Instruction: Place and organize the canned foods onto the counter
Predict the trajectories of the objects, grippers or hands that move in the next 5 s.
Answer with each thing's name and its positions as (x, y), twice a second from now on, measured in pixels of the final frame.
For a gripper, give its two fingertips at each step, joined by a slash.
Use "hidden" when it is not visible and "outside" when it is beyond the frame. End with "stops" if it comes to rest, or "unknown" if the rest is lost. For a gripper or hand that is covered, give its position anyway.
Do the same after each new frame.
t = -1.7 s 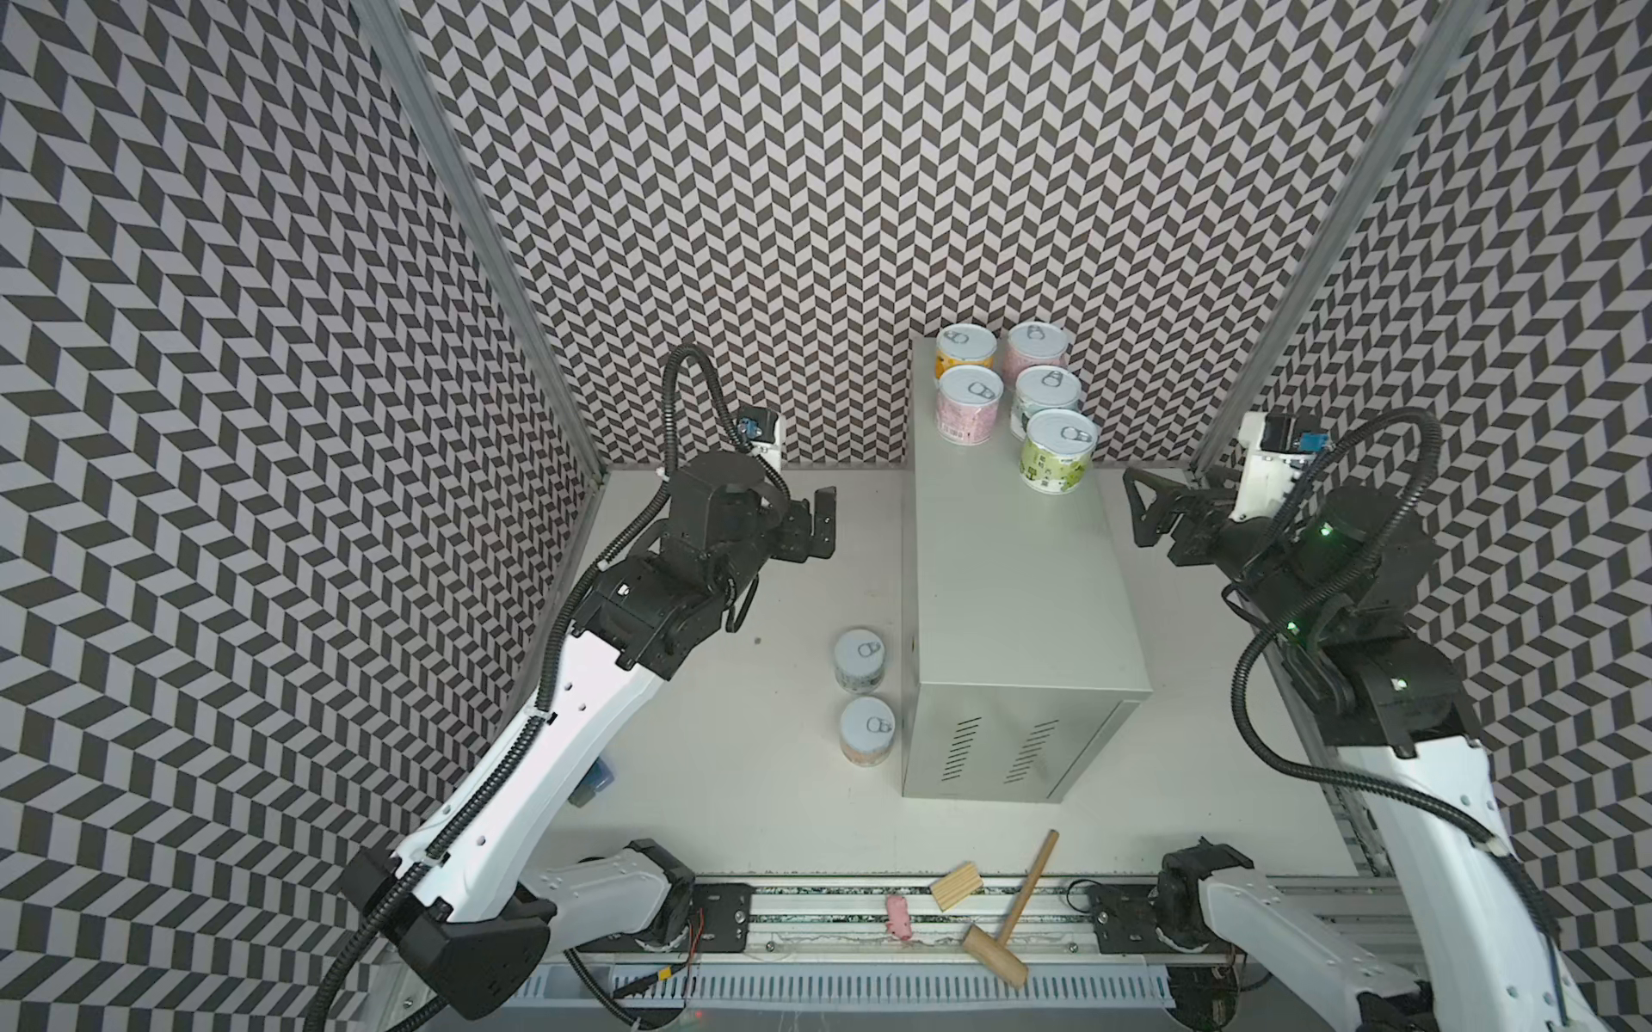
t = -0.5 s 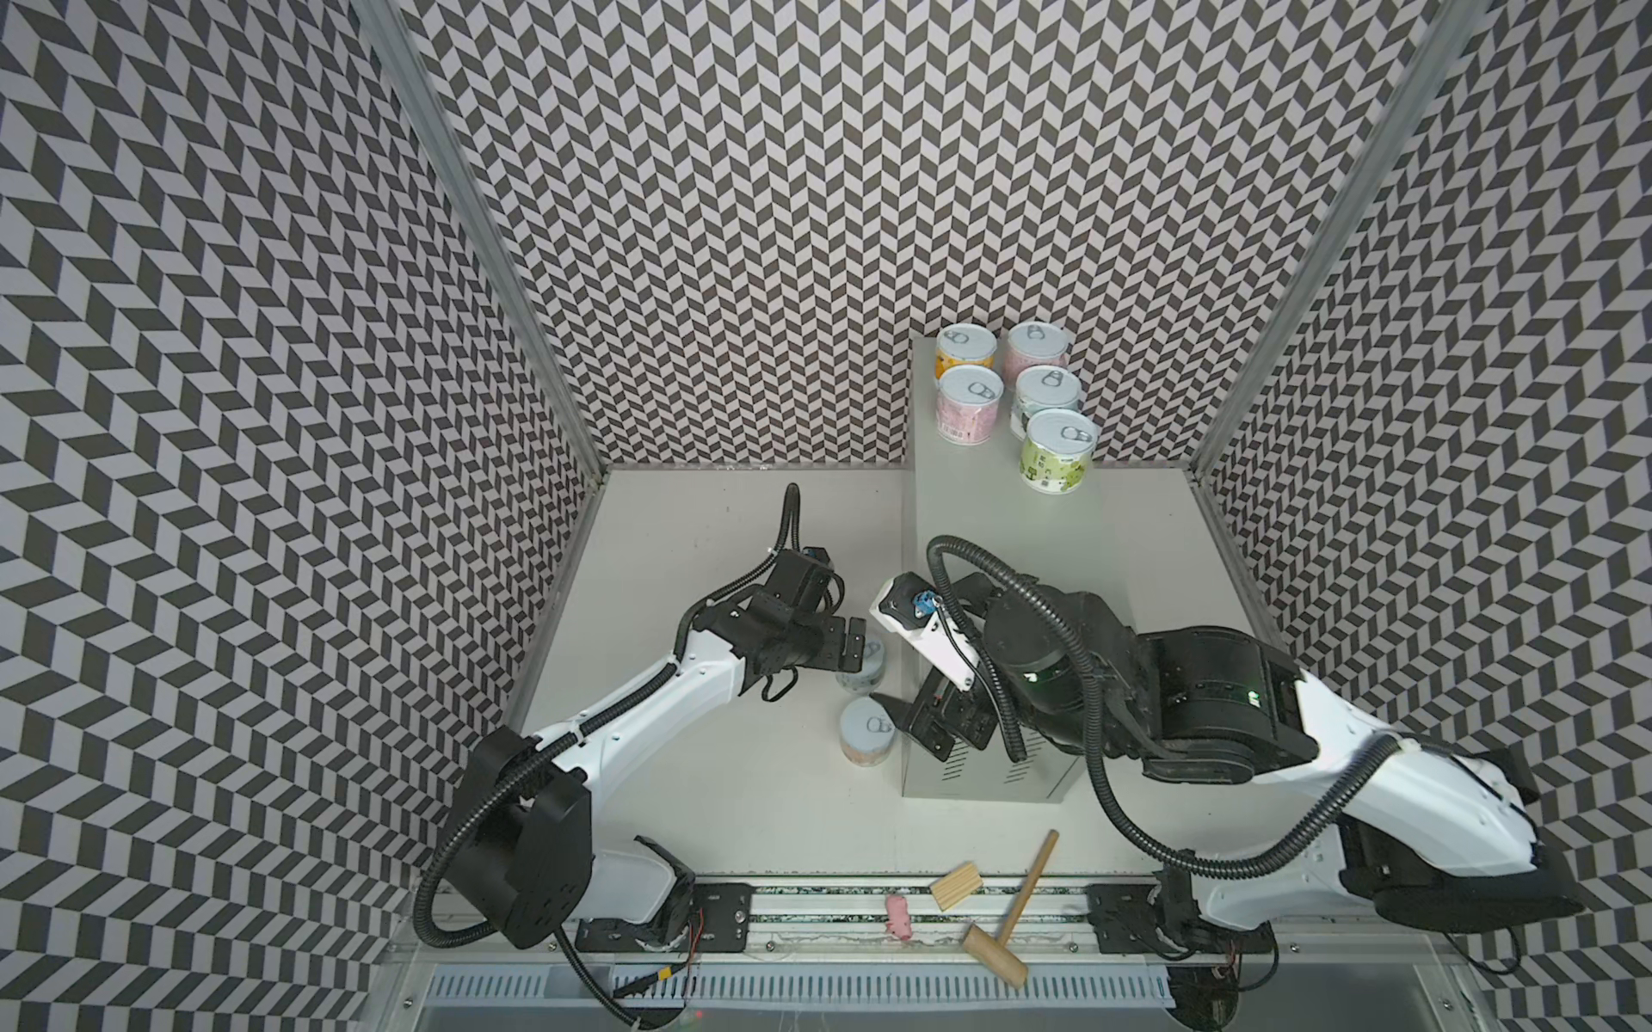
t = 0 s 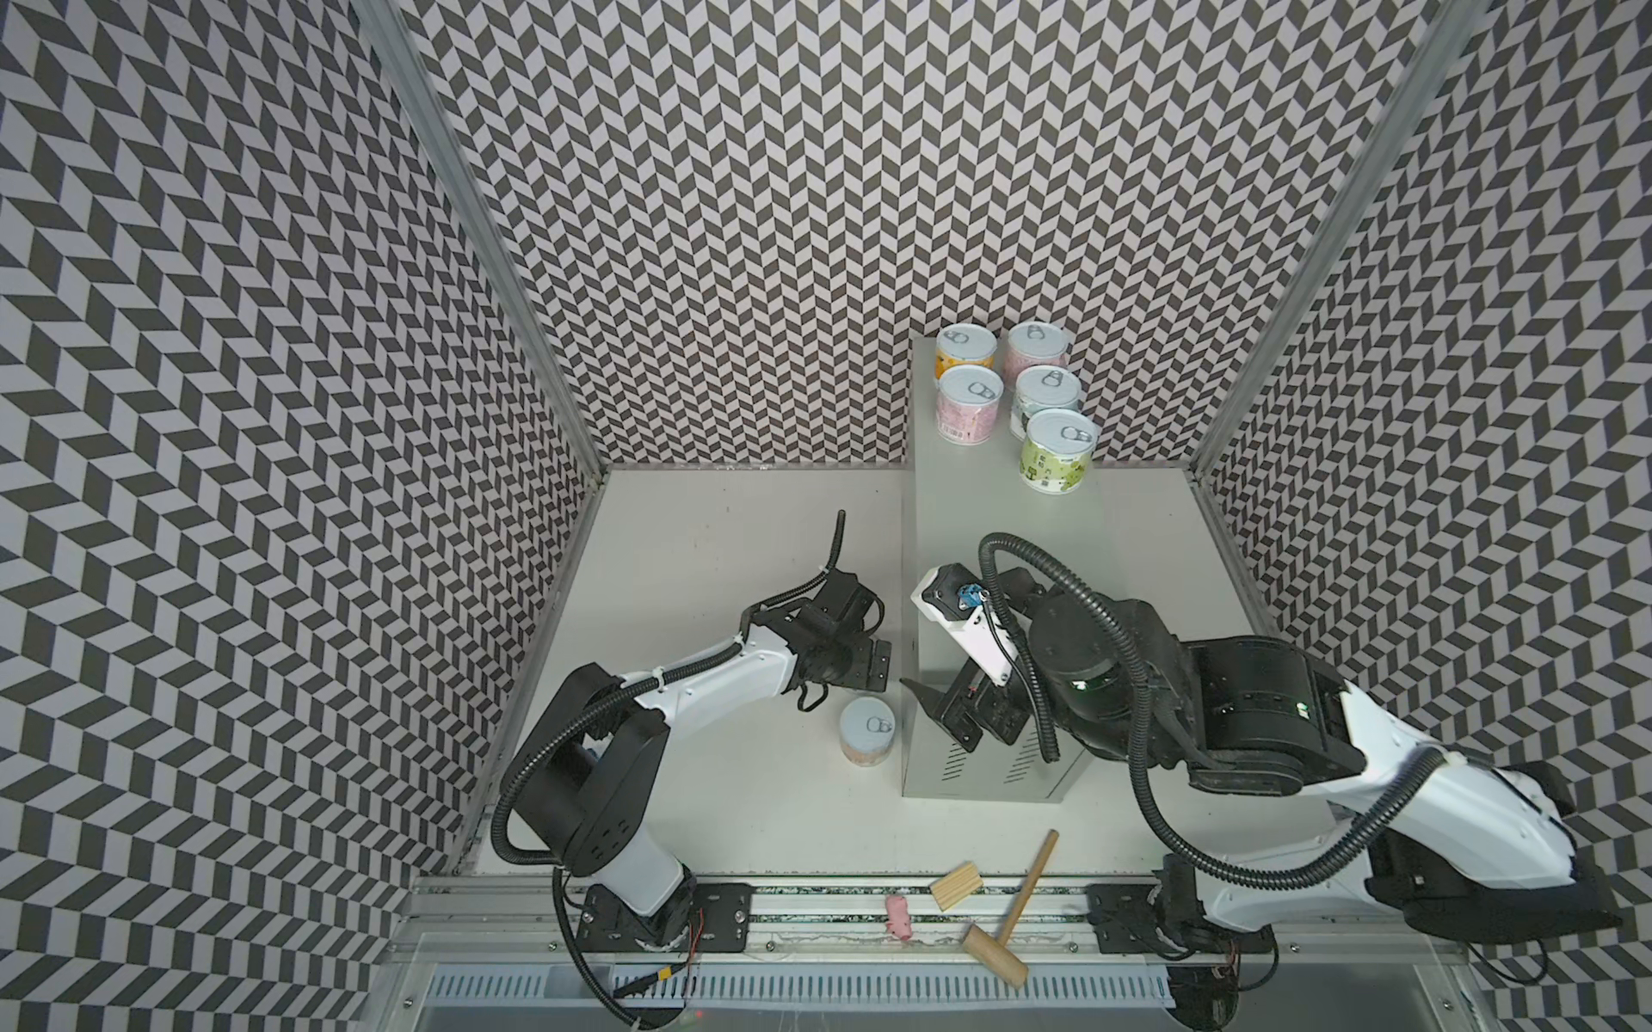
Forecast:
white and teal labelled can: (860, 658) hidden hidden hidden (842, 519) (906, 521) (965, 524) (981, 521) stops
robot's left gripper: (819, 658)/(881, 667) (826, 646)/(883, 654) (824, 644)/(870, 649) (800, 588)/(850, 594) (819, 499)/(872, 520) (885, 492)/(934, 524) (943, 496)/(993, 532) (966, 487)/(1016, 523) (952, 492)/(1018, 546) (924, 505)/(987, 559) (937, 514)/(994, 562)
robot's right gripper: (907, 677)/(961, 591) (911, 673)/(966, 588) (912, 665)/(969, 584) (942, 585)/(1015, 527) (1075, 496)/(1162, 476) (1099, 511)/(1186, 495) (1124, 521)/(1213, 503) (1127, 528)/(1216, 510) (1121, 530)/(1209, 512) (1091, 526)/(1174, 505) (1075, 543)/(1153, 513)

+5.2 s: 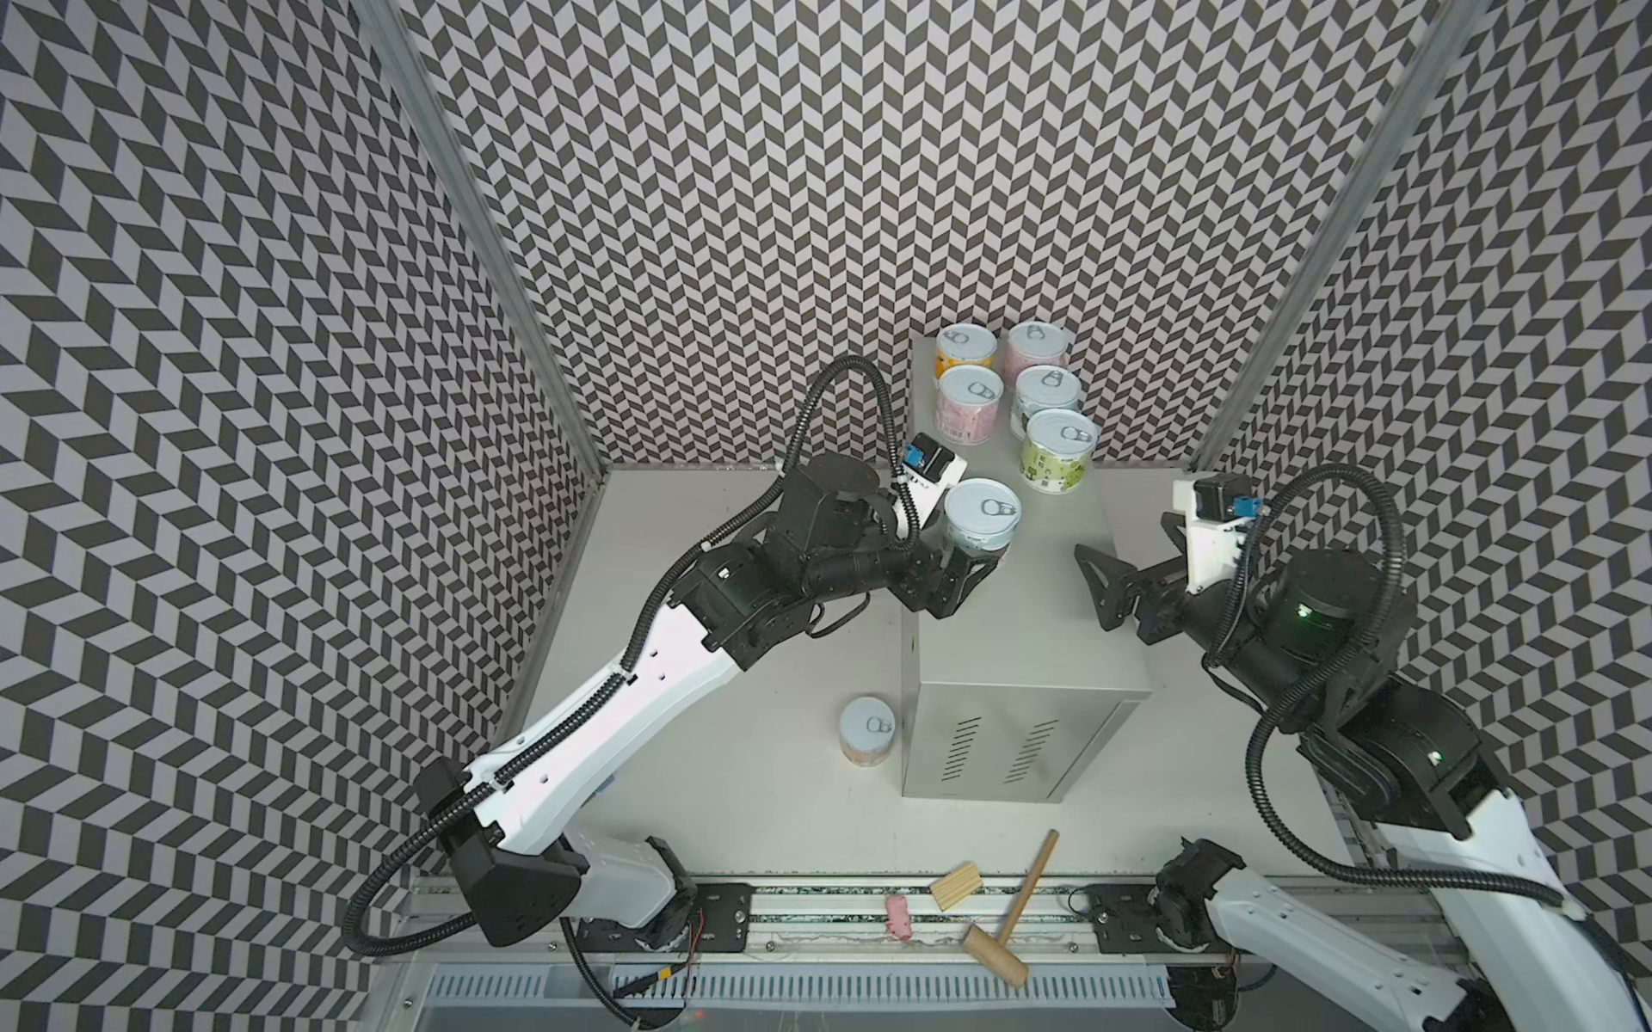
white and teal labelled can: (981, 521) (986, 519) (989, 508) (978, 493) (968, 477) (971, 468) (974, 458) stops
robot's left gripper: (941, 517)/(997, 562) (953, 521)/(999, 554) (948, 502)/(1002, 538) (959, 488)/(1013, 524) (942, 465)/(993, 495) (946, 455)/(994, 486) (947, 445)/(994, 476) (947, 439)/(994, 470) (947, 436)/(995, 466) (944, 434)/(997, 467) (930, 449)/(993, 486)

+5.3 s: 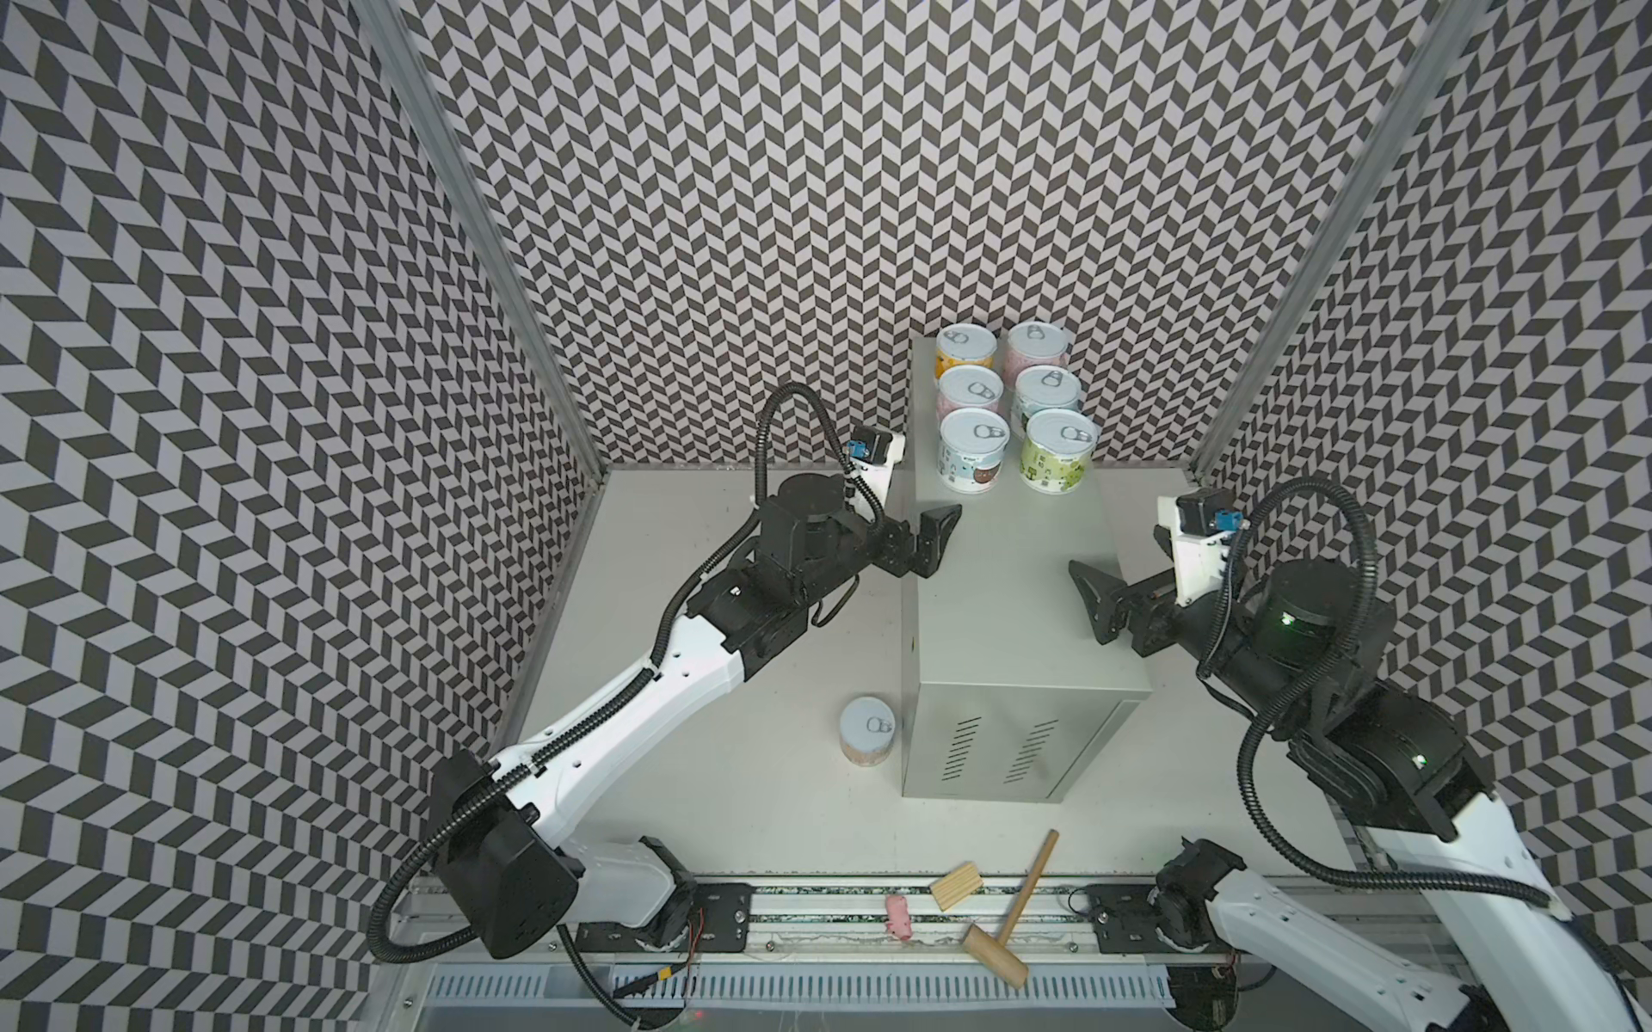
robot's left gripper: (889, 480)/(956, 508) (852, 462)/(919, 477) (858, 446)/(923, 459) (866, 447)/(930, 462) (882, 446)/(947, 464) (874, 450)/(940, 467) (883, 426)/(955, 447) (892, 402)/(966, 421) (887, 400)/(962, 418) stops

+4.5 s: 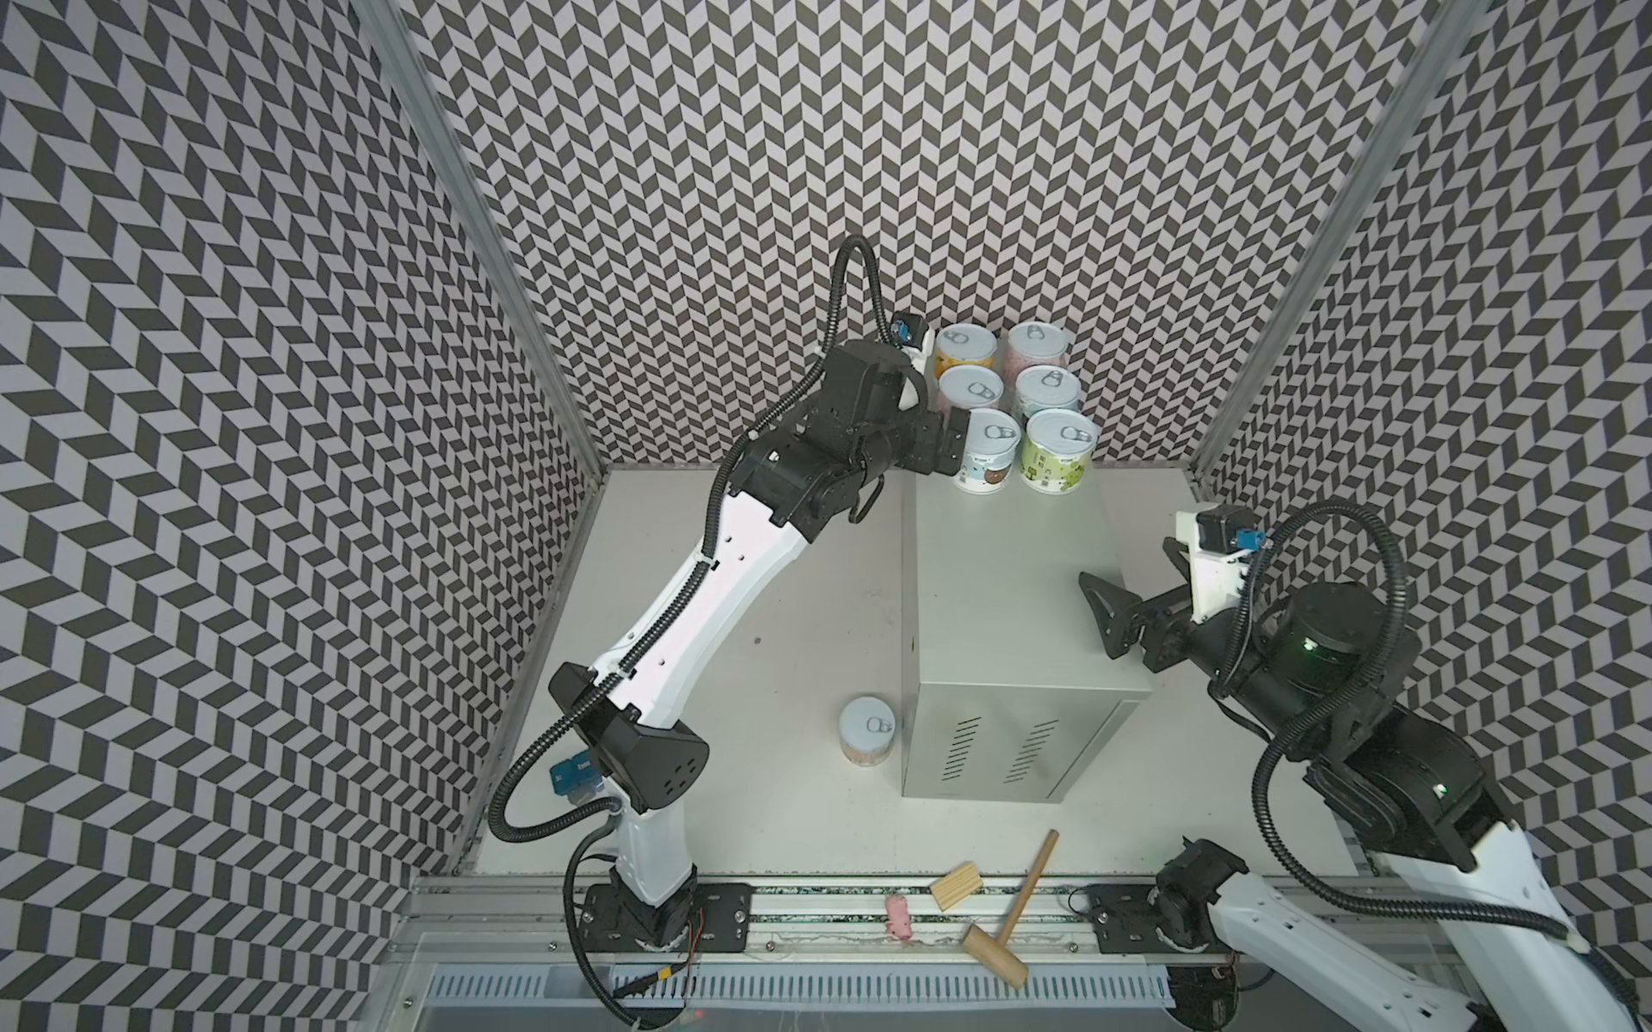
robot's left gripper: (886, 400)/(963, 420) (879, 399)/(957, 417) (875, 399)/(953, 416) (868, 400)/(947, 418) (875, 409)/(954, 430) (836, 426)/(919, 448) (817, 488)/(895, 513) (783, 608)/(857, 627) (812, 710)/(880, 735) (819, 738)/(887, 765) (814, 732)/(882, 751)
robot's right gripper: (1082, 574)/(1157, 540) (1081, 574)/(1157, 541) (1080, 575)/(1156, 541) (1079, 573)/(1154, 539) (1077, 572)/(1151, 538) (1073, 572)/(1147, 538) (1069, 574)/(1142, 539) (1092, 593)/(1166, 551) (1052, 658)/(1096, 588) (955, 740)/(973, 639) (897, 757)/(924, 652)

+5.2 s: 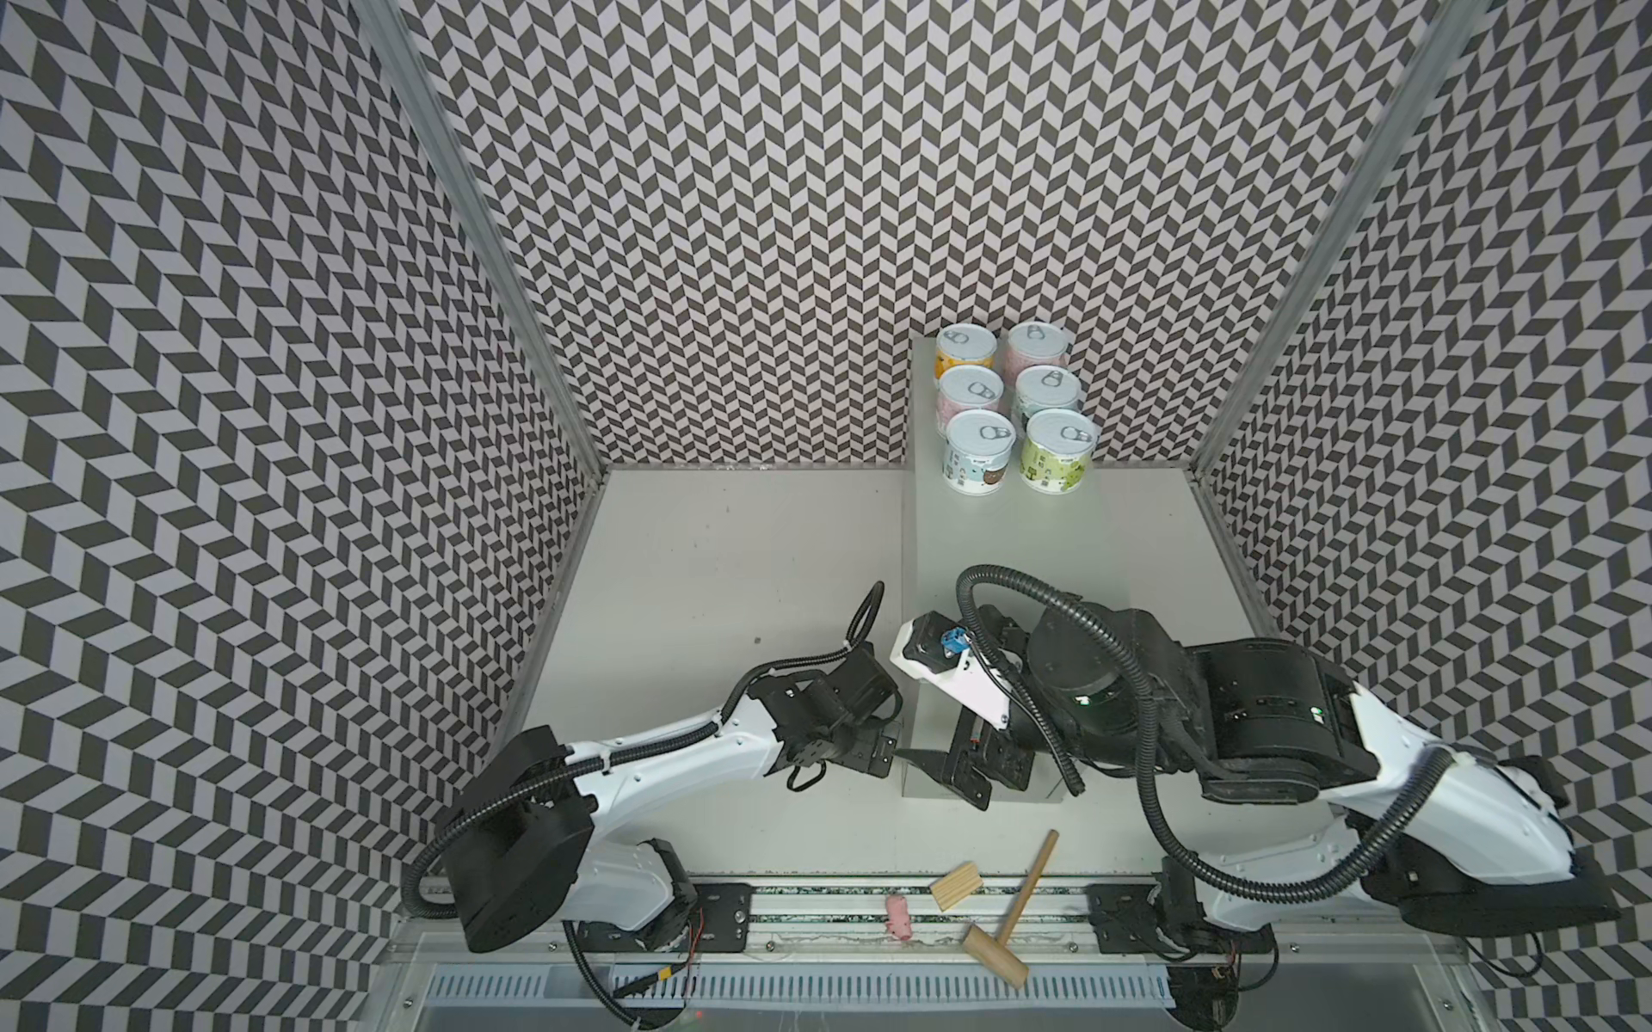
orange and white labelled can: hidden hidden hidden hidden (818, 604) (853, 598) (888, 592) (923, 580) (959, 563) (984, 551) (988, 545)
robot's left gripper: (821, 724)/(886, 744) (817, 712)/(874, 729) (817, 701)/(872, 718) (811, 690)/(858, 703) (793, 589)/(846, 606) (798, 532)/(852, 561) (843, 542)/(891, 584) (893, 550)/(941, 593) (943, 534)/(990, 580) (976, 513)/(1025, 558) (922, 515)/(987, 583)
robot's right gripper: (899, 748)/(929, 644) (903, 729)/(939, 630) (917, 716)/(959, 620) (924, 712)/(968, 617) (982, 604)/(1053, 547) (1048, 577)/(1127, 538) (1070, 608)/(1145, 564) (1075, 631)/(1142, 577) (1076, 634)/(1142, 577) (1087, 620)/(1159, 570) (1084, 605)/(1159, 558)

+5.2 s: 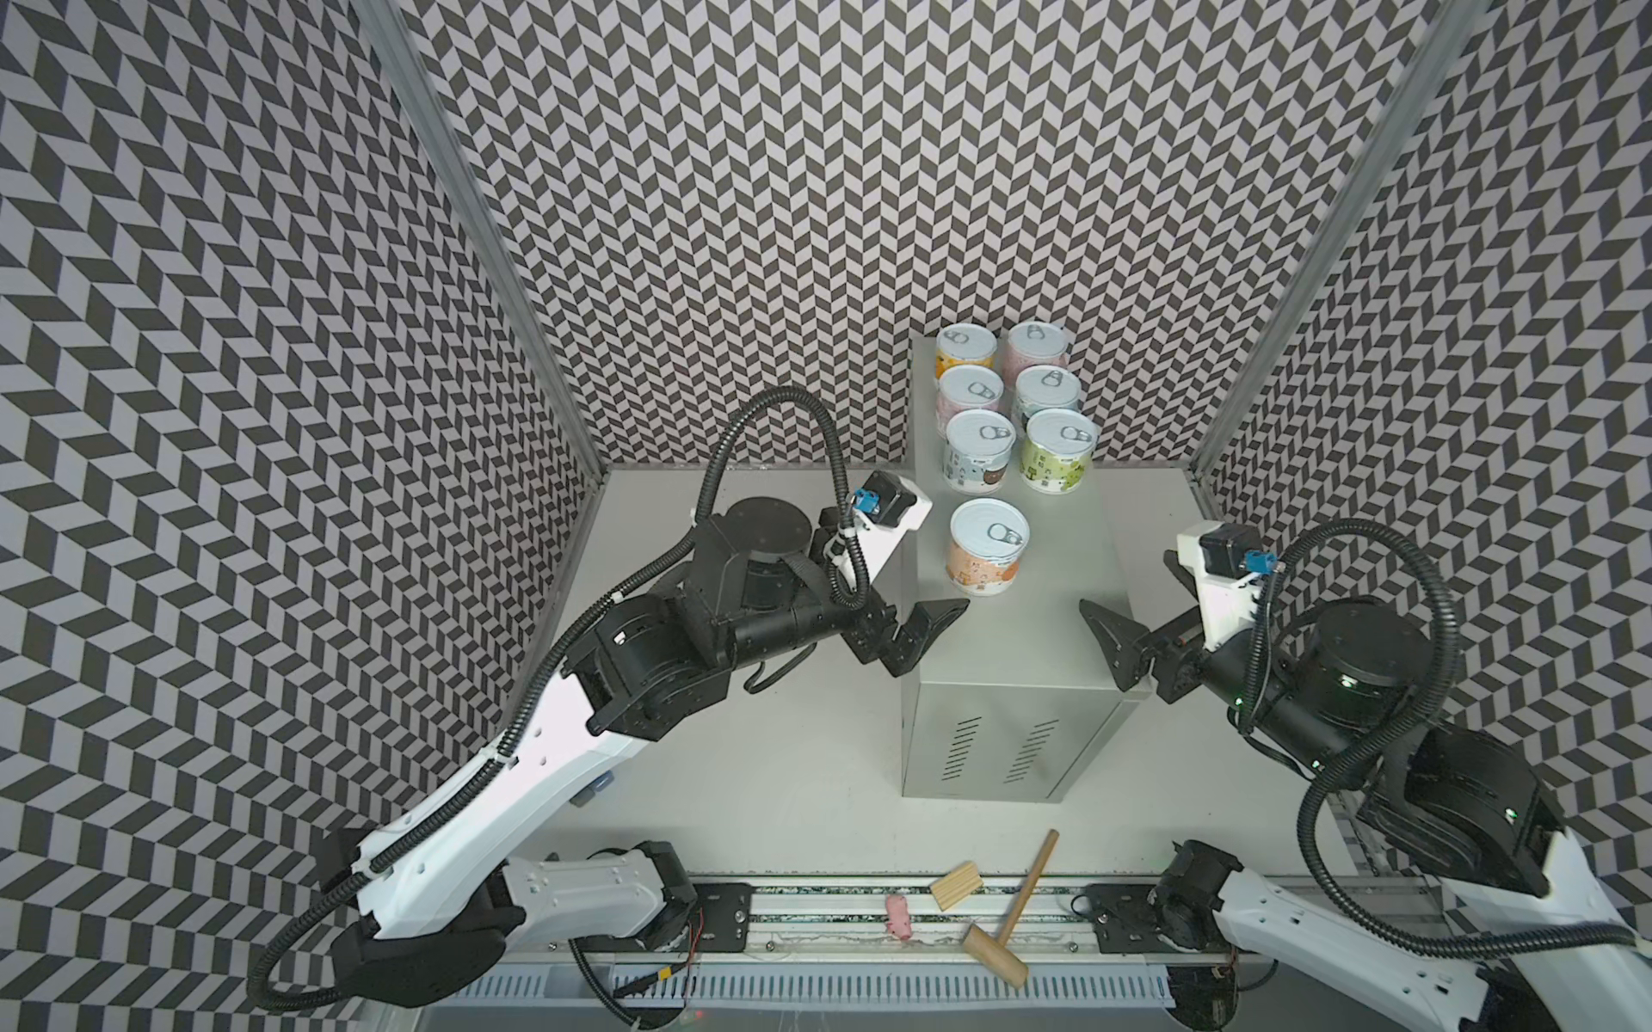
robot's left gripper: (904, 533)/(967, 604) (918, 551)/(978, 615) (941, 539)/(996, 594) (945, 525)/(1001, 577) (854, 446)/(928, 494) (869, 366)/(947, 377) (885, 404)/(954, 405) (891, 418)/(959, 418) stops

